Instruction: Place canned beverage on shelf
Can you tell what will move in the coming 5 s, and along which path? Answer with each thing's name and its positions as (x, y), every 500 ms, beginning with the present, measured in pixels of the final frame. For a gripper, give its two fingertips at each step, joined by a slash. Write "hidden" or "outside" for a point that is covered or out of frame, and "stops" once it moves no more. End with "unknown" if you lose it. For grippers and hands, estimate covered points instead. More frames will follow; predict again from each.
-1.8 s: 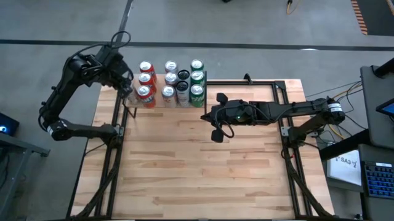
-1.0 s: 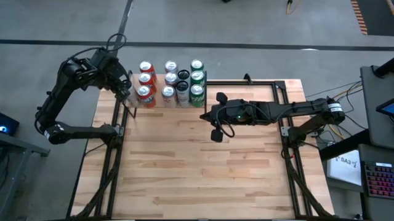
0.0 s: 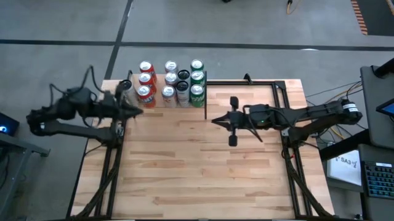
robot's left gripper: (143, 109)/(143, 109) (145, 140)/(145, 140) (143, 137)/(143, 137) (141, 136)/(141, 136) (147, 141)/(147, 141) (151, 144)/(151, 144) (153, 137)/(153, 137) (155, 125)/(155, 125) (162, 115)/(162, 115) (165, 108)/(165, 108) (168, 105)/(168, 105)
robot's right gripper: (210, 121)/(210, 121) (219, 121)/(219, 121) (220, 118)/(220, 118) (221, 117)/(221, 117) (223, 115)/(223, 115) (224, 113)/(224, 113) (224, 110)/(224, 110) (220, 105)/(220, 105) stops

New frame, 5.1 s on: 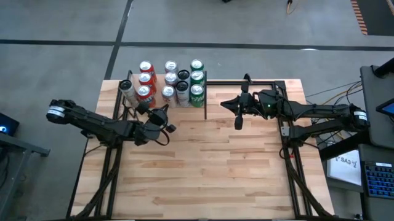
robot's left gripper: (168, 105)/(168, 105) (169, 104)/(169, 104) (171, 103)/(171, 103) (161, 93)/(161, 93) (162, 92)/(162, 92) (164, 92)/(164, 92) (165, 93)/(165, 93) (165, 92)/(165, 92) (166, 94)/(166, 94) (166, 94)/(166, 94) (169, 97)/(169, 97)
robot's right gripper: (220, 104)/(220, 104) (220, 104)/(220, 104) (220, 105)/(220, 105) (220, 107)/(220, 107) (219, 110)/(219, 110) stops

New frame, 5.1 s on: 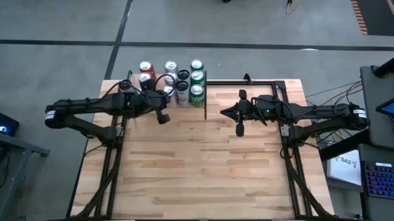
robot's left gripper: (169, 97)/(169, 97) (164, 92)/(164, 92) (164, 94)/(164, 94) (165, 95)/(165, 95) (164, 92)/(164, 92) (165, 91)/(165, 91) (167, 91)/(167, 91) (167, 93)/(167, 93) (168, 93)/(168, 93) (162, 109)/(162, 109) (155, 116)/(155, 116)
robot's right gripper: (220, 113)/(220, 113) (220, 113)/(220, 113) (220, 113)/(220, 113) (220, 113)/(220, 113) (220, 113)/(220, 113) (220, 113)/(220, 113) (220, 114)/(220, 114) (220, 116)/(220, 116) (220, 116)/(220, 116) (217, 119)/(217, 119) (208, 121)/(208, 121)

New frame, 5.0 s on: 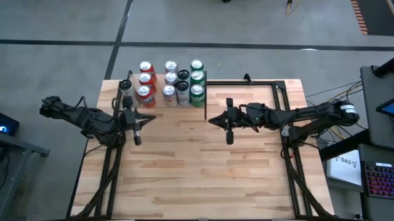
robot's left gripper: (155, 116)/(155, 116) (153, 115)/(153, 115) (143, 117)/(143, 117) (130, 112)/(130, 112) (133, 114)/(133, 114) (140, 125)/(140, 125) (149, 135)/(149, 135) (150, 148)/(150, 148) (153, 141)/(153, 141) stops
robot's right gripper: (208, 121)/(208, 121) (200, 118)/(200, 118) (201, 119)/(201, 119) (207, 116)/(207, 116) (217, 113)/(217, 113) (227, 115)/(227, 115) (239, 117)/(239, 117) (246, 123)/(246, 123) (245, 123)/(245, 123) (243, 125)/(243, 125) (247, 124)/(247, 124)

